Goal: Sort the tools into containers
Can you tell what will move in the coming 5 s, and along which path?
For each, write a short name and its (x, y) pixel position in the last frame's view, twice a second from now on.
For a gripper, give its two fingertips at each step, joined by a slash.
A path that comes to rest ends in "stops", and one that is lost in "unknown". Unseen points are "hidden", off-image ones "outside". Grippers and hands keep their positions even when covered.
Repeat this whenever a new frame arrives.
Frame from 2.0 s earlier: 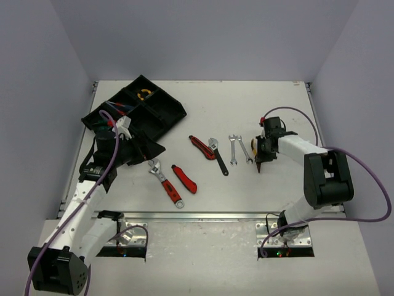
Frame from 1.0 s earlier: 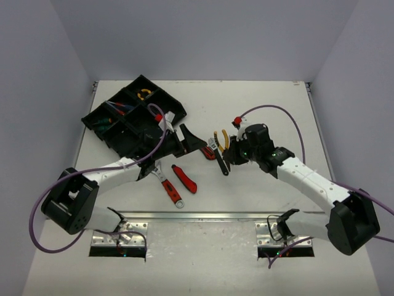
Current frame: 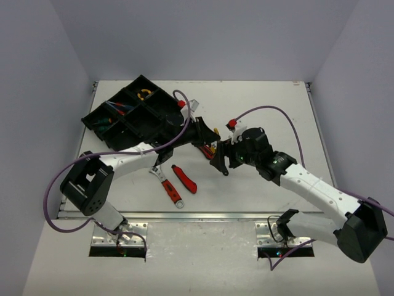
yellow-handled pliers: (215, 145) (183, 98) (142, 82) (145, 88) hidden hidden (144, 88) stops
robot's left gripper: (217, 136)/(218, 136) (177, 85)/(178, 84) (142, 55)/(144, 56) (147, 62)/(148, 62) (140, 76)/(141, 77) (138, 73)/(149, 84) (108, 29)/(132, 35) (124, 106)/(138, 98) (112, 142)/(131, 134) (117, 149)/(136, 143) (125, 150)/(143, 144)
robot's right gripper: (211, 161)/(224, 156) (222, 155)/(242, 148) (224, 169)/(242, 160) (223, 170)/(240, 161) (222, 171)/(239, 162) (222, 171)/(239, 162) (221, 172)/(239, 164) (218, 169)/(236, 164) (184, 177)/(198, 167) (185, 181)/(191, 176) (189, 181)/(193, 178)

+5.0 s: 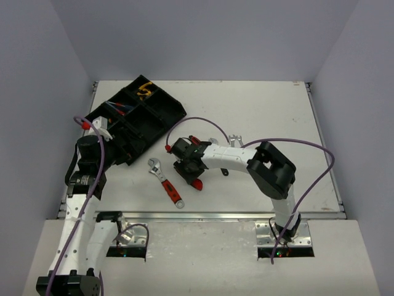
red utility knife: (190, 177) (189, 163) (188, 157) (185, 133) (165, 89) (165, 100) (165, 110) stops
red and black box cutter: (202, 148) hidden (202, 148) (202, 148) (202, 148) (202, 148) (202, 148) (202, 148) (204, 150) (206, 160) (198, 155)
robot's left gripper: (125, 150)/(143, 144) (163, 155)/(173, 151) (190, 151)/(193, 150) (176, 116)/(178, 116) (159, 78)/(160, 78) (156, 97)/(165, 93) (138, 87)/(156, 76) (129, 120)/(148, 115) (139, 137)/(157, 133) (160, 147)/(175, 143) (180, 147)/(193, 144)
robot's right gripper: (189, 181)/(193, 178) (190, 168)/(194, 164) (188, 166)/(192, 162) (197, 167)/(216, 155) (214, 173)/(233, 161) (215, 173)/(234, 161) (202, 159)/(220, 148) (199, 146)/(208, 139) (199, 147)/(203, 144) (200, 153)/(204, 151) (193, 153)/(197, 150)

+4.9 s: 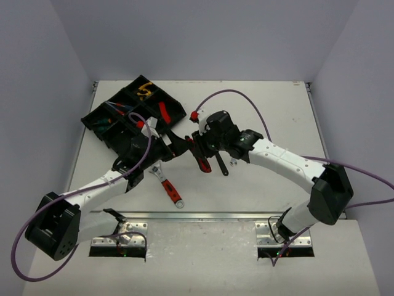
red and black box cutter: (198, 155) (197, 155) (184, 131) (162, 98) (164, 107) stops
black-handled adjustable wrench: (218, 156) (218, 156) (218, 156) (218, 156) (218, 156) (218, 156) (218, 156) (218, 156) (218, 158) (211, 160) (194, 162)
robot's left gripper: (179, 148)/(192, 145) (194, 143)/(195, 142) (176, 117)/(178, 116) (151, 83)/(153, 82) (147, 96)/(164, 89) (131, 110)/(149, 102) (128, 143)/(148, 140) (131, 146)/(151, 144) (143, 152)/(160, 150) (166, 162)/(178, 157) (175, 159)/(185, 152)
robot's right gripper: (194, 153)/(198, 150) (192, 153)/(195, 150) (203, 153)/(222, 143) (218, 163)/(238, 155) (219, 166)/(239, 158) (216, 162)/(231, 157) (214, 152)/(220, 150) (216, 154)/(218, 154) (217, 159)/(219, 158) (209, 159)/(211, 158) (190, 162)/(192, 161)

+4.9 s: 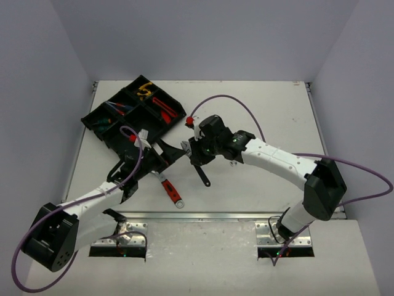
black-handled adjustable wrench: (195, 162) (188, 162) (169, 131) (137, 114) (137, 111) (145, 112) (150, 120) (150, 124) (150, 124) (150, 127) (149, 128)
robot's left gripper: (174, 159)/(185, 153) (185, 152)/(186, 152) (169, 126)/(170, 125) (126, 109)/(127, 108) (125, 104)/(125, 103) (131, 103)/(132, 103) (139, 112)/(140, 111) (141, 116)/(142, 115) (140, 118)/(142, 116) (135, 117)/(143, 108) (114, 108)/(130, 97)
robot's right gripper: (192, 162)/(194, 161) (186, 163)/(187, 162) (189, 164)/(206, 153) (209, 166)/(227, 156) (210, 167)/(228, 158) (210, 167)/(228, 158) (210, 169)/(228, 159) (210, 169)/(228, 159) (210, 170)/(227, 160) (208, 171)/(225, 161) (190, 180)/(208, 169)

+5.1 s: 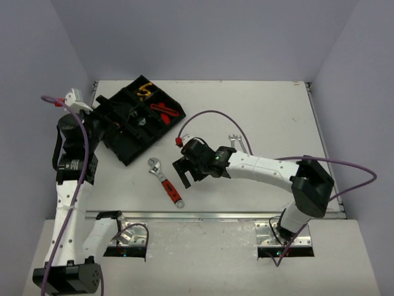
red-handled adjustable wrench: (166, 182) (166, 182) (166, 182) (178, 185) (186, 180) (186, 169) (174, 149) (167, 139) (159, 135) (156, 134) (162, 132)
robot's left gripper: (111, 117)/(128, 107) (97, 148)/(118, 138) (98, 148)/(118, 138) (98, 148)/(118, 138) (99, 147)/(120, 138) (99, 147)/(120, 138) (99, 147)/(119, 138) (99, 147)/(119, 138) (99, 147)/(119, 138) (100, 147)/(121, 138) (117, 142)/(136, 135)
robot's right gripper: (184, 181)/(202, 170) (160, 183)/(173, 173) (159, 178)/(163, 174) (168, 179)/(170, 178) (178, 174)/(180, 172) (180, 166)/(182, 164) (164, 138)/(166, 136) (154, 128)/(156, 126) (149, 130)/(151, 127) (146, 124)/(148, 122) (156, 122)/(158, 120)

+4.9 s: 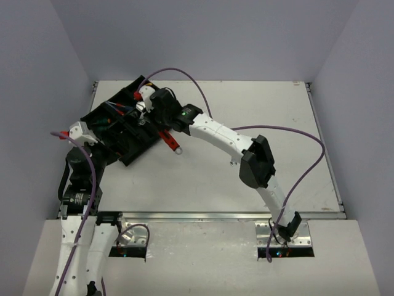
red-handled adjustable wrench: (160, 129) (169, 141) (171, 139) (166, 136) (164, 138) (163, 140) (154, 126) (150, 121) (146, 121) stops
robot's left gripper: (108, 145)/(128, 137) (143, 138)/(153, 136) (158, 150)/(165, 154) (170, 152)/(177, 156) (177, 146)/(177, 147) (178, 150)/(179, 150) (166, 129)/(167, 128) (162, 127)/(162, 126) (157, 127)/(157, 125) stops
robot's right gripper: (152, 123)/(154, 121) (166, 131)/(169, 129) (166, 134)/(168, 133) (160, 128)/(162, 126) (155, 132)/(158, 130) (153, 126)/(173, 115) (198, 126)/(220, 117) (207, 134)/(229, 125) stops

